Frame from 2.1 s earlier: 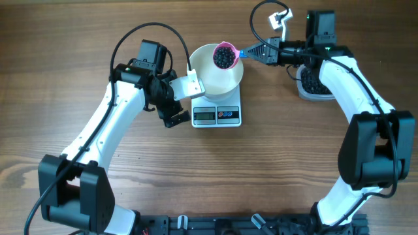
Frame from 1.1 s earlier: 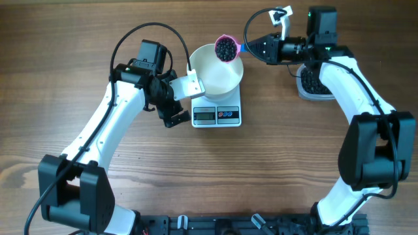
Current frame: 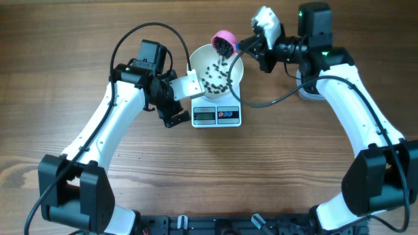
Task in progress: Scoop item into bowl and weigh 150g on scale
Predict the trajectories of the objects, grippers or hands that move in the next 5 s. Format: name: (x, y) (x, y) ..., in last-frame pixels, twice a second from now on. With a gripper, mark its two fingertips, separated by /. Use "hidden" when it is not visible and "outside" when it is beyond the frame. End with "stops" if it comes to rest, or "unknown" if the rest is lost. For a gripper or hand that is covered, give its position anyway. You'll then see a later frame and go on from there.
pink scoop with blue handle: (227, 43) (221, 44) (222, 41) (253, 30) (320, 61) (337, 78) (330, 80) (330, 76) (331, 70) (330, 62) (294, 53)
robot's right gripper: (240, 46)/(240, 45) (230, 48)/(230, 48) (229, 51)/(229, 51) (266, 31)/(266, 31) (341, 60)/(341, 60) (337, 72)/(338, 72) (325, 75)/(325, 75) (345, 75)/(345, 75) (351, 69)/(351, 69) (348, 62)/(348, 63) (318, 51)/(318, 52)

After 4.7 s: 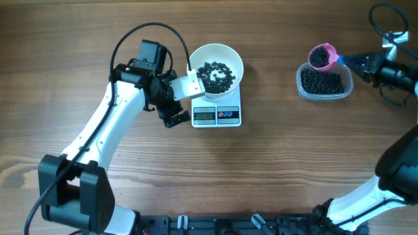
pink scoop with blue handle: (326, 57) (272, 50) (221, 55) (220, 57) (220, 58) (220, 58) (220, 59) (221, 56) (222, 55) (221, 59) (220, 50)
robot's right gripper: (343, 58)/(343, 59) (289, 49)/(289, 49) (238, 52)/(238, 52) (241, 49)/(242, 49) (228, 61)/(228, 61) (229, 58)/(229, 58) (229, 57)/(230, 57) (230, 59)/(231, 58) (230, 55)/(230, 55) (229, 58)/(230, 57) (230, 49)/(231, 48)

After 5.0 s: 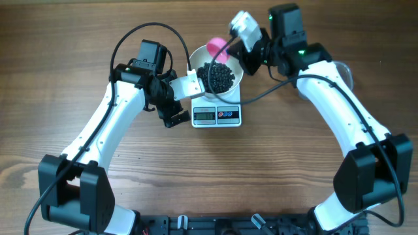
pink scoop with blue handle: (220, 50) (310, 51) (328, 59) (334, 66) (332, 72) (329, 77) (328, 80) (326, 81) stops
robot's right gripper: (230, 49)/(231, 48) (321, 50)/(321, 50) (342, 55)/(342, 55) (339, 72)/(339, 72) (330, 72)/(331, 72) (325, 73)/(325, 73) (324, 73)/(325, 73) (322, 73)/(322, 73) (319, 71)/(320, 71) stops

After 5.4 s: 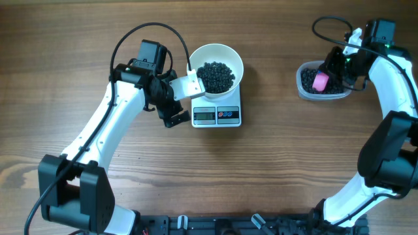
pink scoop with blue handle: (322, 79) (321, 79) (324, 78) (328, 77) (332, 76) (332, 79) (333, 80) (336, 78) (333, 69) (294, 57) (253, 49)
robot's right gripper: (320, 68)/(320, 68) (319, 69)/(320, 69) (324, 69)/(325, 69) (334, 71)/(334, 71) (347, 71)/(347, 71) (348, 75)/(348, 75) (348, 75)/(348, 75) (352, 73)/(353, 73) (352, 66)/(352, 67) (312, 51)/(312, 51) (269, 40)/(269, 40)

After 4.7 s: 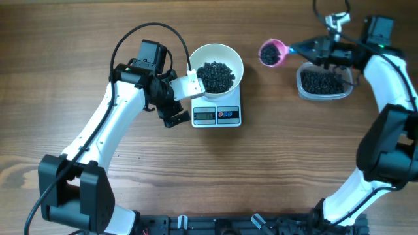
pink scoop with blue handle: (276, 52) (237, 48) (223, 53) (223, 52) (224, 53) (226, 60) (228, 61) (224, 54) (274, 50) (326, 67) (336, 79)
robot's right gripper: (293, 47)/(293, 47) (253, 40)/(253, 40) (235, 46)/(235, 46) (230, 48)/(230, 47) (230, 51)/(230, 51) (228, 59)/(228, 58) (228, 56)/(229, 54) (225, 43)/(226, 42) (282, 18)/(283, 17) (356, 46)/(358, 47) (354, 60)/(355, 61)

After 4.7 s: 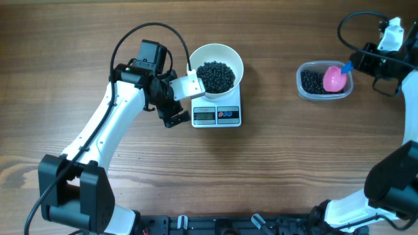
robot's right gripper: (353, 57)/(354, 57) (349, 68)/(350, 69) (348, 69)/(350, 70) (346, 72)/(349, 73) (346, 71)/(351, 74) (350, 72)/(355, 76) (345, 77)/(349, 82) (341, 77)/(346, 85) (342, 73)/(344, 77) (344, 70)/(345, 73) (336, 66)/(339, 76)

